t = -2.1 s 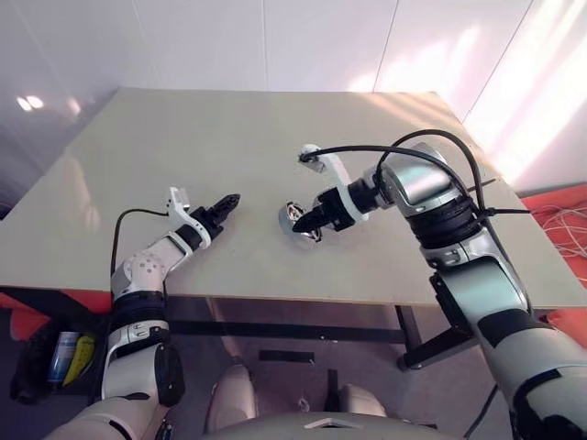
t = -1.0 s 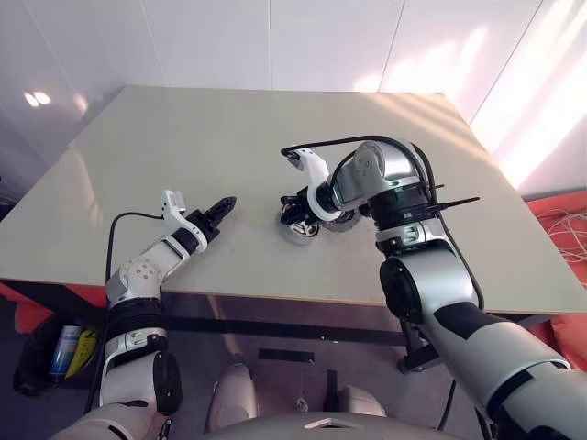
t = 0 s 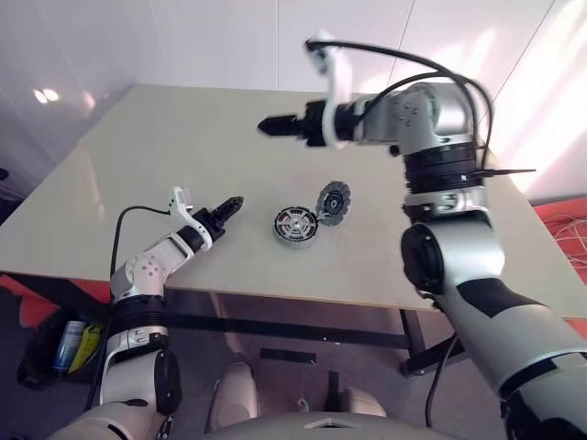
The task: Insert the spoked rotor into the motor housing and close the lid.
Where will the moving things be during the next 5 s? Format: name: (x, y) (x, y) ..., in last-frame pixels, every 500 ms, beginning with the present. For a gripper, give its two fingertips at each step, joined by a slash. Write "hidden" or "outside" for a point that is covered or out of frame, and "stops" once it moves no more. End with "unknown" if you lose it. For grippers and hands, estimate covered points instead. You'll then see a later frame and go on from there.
gray motor housing with hinged lid: (305, 220) (301, 220) (300, 220) (294, 222) (291, 224) (293, 222) (291, 222) (290, 224) stops
left gripper: (243, 197)/(241, 202) (260, 201)/(256, 201) (260, 206)/(256, 205) (250, 203)/(245, 202) (235, 191)/(230, 191) (240, 195)/(235, 195) (243, 195)/(239, 195) (240, 194)/(235, 194) stops
right gripper: (258, 126)/(262, 128) (376, 198)/(380, 191) (355, 199)/(359, 194) (298, 194)/(304, 191) (276, 196)/(282, 192) (295, 136)/(301, 133) (334, 192)/(339, 190) (319, 196)/(324, 193) (303, 199)/(309, 197) (288, 212)/(299, 200) (280, 229)/(297, 205)

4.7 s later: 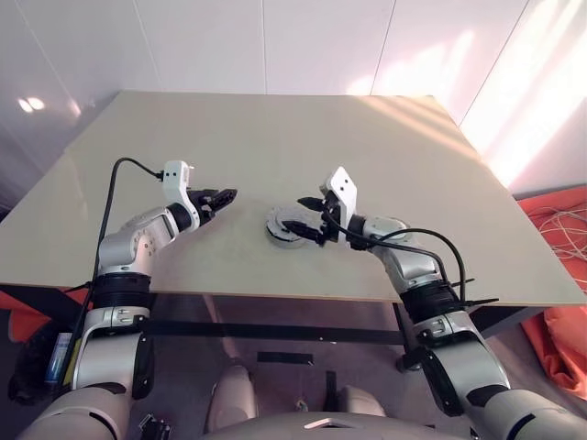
left gripper: (237, 191)/(232, 191) (238, 191)/(233, 191) (237, 192)/(232, 191) (237, 192)/(232, 192) (237, 193)/(233, 193) (244, 195)/(240, 195) (276, 198)/(273, 199) (292, 211)/(288, 212) stops
right gripper: (282, 223)/(297, 201) (279, 233)/(297, 208) (278, 230)/(296, 207) (278, 228)/(294, 207) (279, 230)/(293, 208) (278, 230)/(293, 207) (278, 231)/(293, 208) (278, 232)/(293, 209) (279, 234)/(297, 208) (299, 224)/(317, 200) (327, 187)/(332, 185)

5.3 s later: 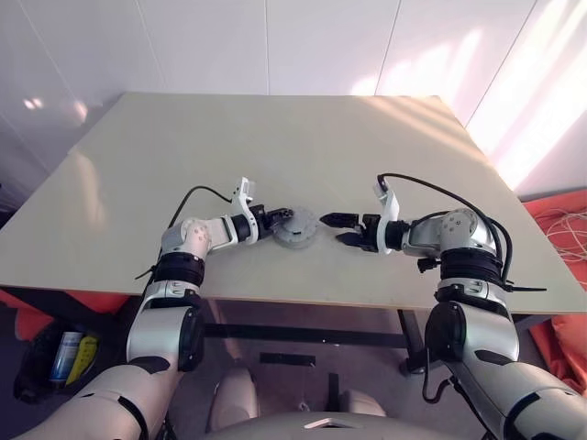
gray motor housing with hinged lid: (295, 227) (288, 229) (278, 228) (273, 226) (268, 223) (266, 218) (266, 205) (267, 158) (266, 145) (259, 160) (251, 175)
left gripper: (293, 212)/(290, 213) (288, 213)/(284, 214) (284, 212)/(281, 214) (279, 208)/(276, 212) (270, 206)/(268, 211) (261, 204)/(258, 209) (245, 193)/(243, 201) (213, 172)/(212, 184) (223, 175)/(223, 191) (229, 172)/(229, 191) (236, 170)/(234, 190)
right gripper: (335, 237)/(319, 219) (316, 238)/(300, 221) (296, 239)/(279, 219) (292, 236)/(274, 213) (288, 231)/(273, 212) (287, 222)/(277, 210) (286, 209)/(278, 196) (287, 172)/(283, 155) (287, 160)/(283, 141) (281, 172)/(275, 154) (274, 184)/(266, 167)

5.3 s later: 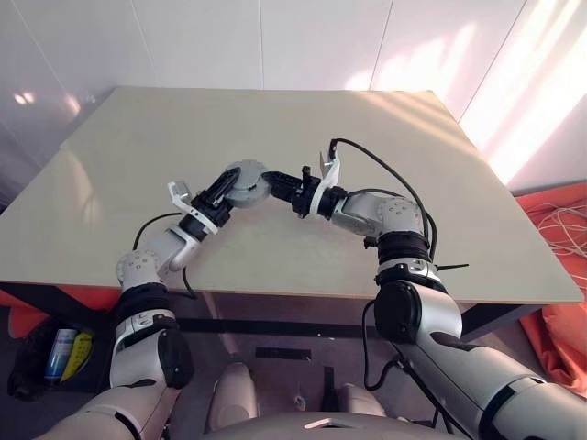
gray motor housing with hinged lid: (247, 183) (236, 183) (196, 189) (149, 202) (149, 207) (142, 210) (136, 213) (129, 216) (124, 219) stops
left gripper: (239, 168)/(238, 190) (229, 169)/(228, 189) (187, 176)/(188, 194) (137, 184)/(140, 202) (135, 176)/(135, 198) (126, 165)/(121, 188) (116, 154)/(107, 179) (193, 170)/(169, 176) (292, 219)/(270, 198) (305, 229)/(283, 206) (305, 229)/(283, 206)
right gripper: (271, 191)/(261, 175) (280, 181)/(270, 164) (291, 174)/(282, 157) (299, 175)/(290, 157) (302, 173)/(294, 157) (304, 169)/(299, 157) (306, 165)/(303, 157) (319, 184)/(335, 173) (339, 205)/(356, 187) (349, 209)/(368, 188) (348, 201)/(370, 177)

